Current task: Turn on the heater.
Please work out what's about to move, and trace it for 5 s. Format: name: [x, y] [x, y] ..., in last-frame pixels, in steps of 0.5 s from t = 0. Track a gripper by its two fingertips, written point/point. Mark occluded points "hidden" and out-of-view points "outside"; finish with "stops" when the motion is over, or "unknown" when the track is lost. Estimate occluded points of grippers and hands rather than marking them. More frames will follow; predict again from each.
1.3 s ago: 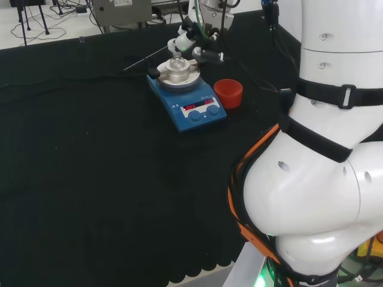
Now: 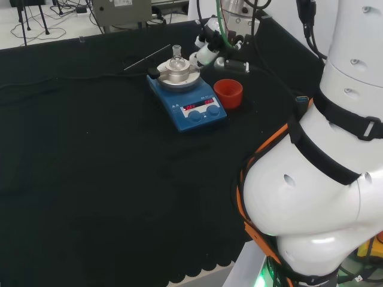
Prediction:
robot gripper with white fingertips: [194, 61]/[197, 45] [203, 82]/[201, 62] [207, 96]/[202, 78] [210, 105]/[201, 90] [210, 114]/[199, 103] [209, 114]/[198, 104] [209, 116]/[197, 107] [208, 118]/[197, 109] [208, 119]/[196, 110] stops

